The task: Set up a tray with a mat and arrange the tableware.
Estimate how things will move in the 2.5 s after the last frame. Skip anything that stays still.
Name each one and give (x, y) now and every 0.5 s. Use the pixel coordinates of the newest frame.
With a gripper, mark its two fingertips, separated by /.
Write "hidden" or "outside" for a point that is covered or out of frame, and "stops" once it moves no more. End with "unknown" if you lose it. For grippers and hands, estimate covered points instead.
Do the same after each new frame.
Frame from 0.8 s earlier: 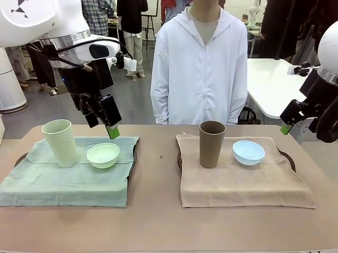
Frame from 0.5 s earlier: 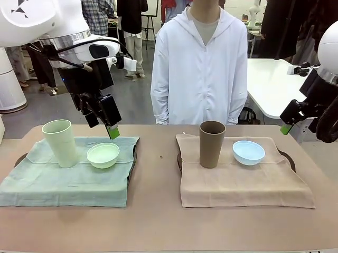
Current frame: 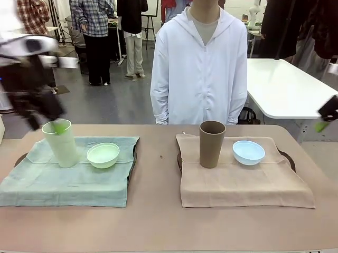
robot's left gripper: (64, 134)/(42, 130) outside outside outside outside outside
robot's right gripper: outside/(316, 130) outside outside outside outside outside

